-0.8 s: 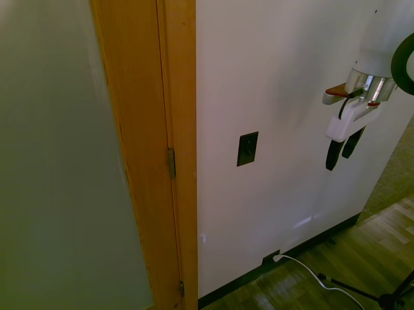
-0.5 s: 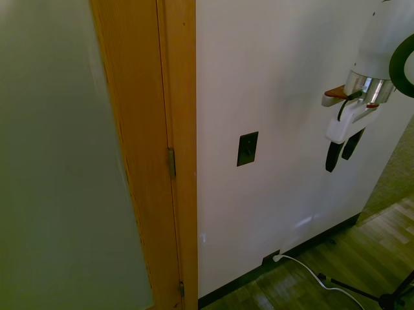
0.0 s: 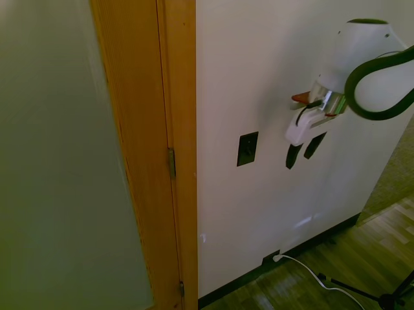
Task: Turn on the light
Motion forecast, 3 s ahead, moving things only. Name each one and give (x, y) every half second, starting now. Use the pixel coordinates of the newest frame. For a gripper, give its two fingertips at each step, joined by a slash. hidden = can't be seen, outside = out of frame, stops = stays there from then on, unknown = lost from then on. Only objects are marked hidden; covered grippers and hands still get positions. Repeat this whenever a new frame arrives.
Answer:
robot gripper: (289, 169)/(306, 158) (262, 166)/(281, 156) (240, 164)/(260, 154) (240, 165)/(258, 156) (240, 165)/(256, 157) (239, 164)/(252, 157) (239, 164)/(250, 157)

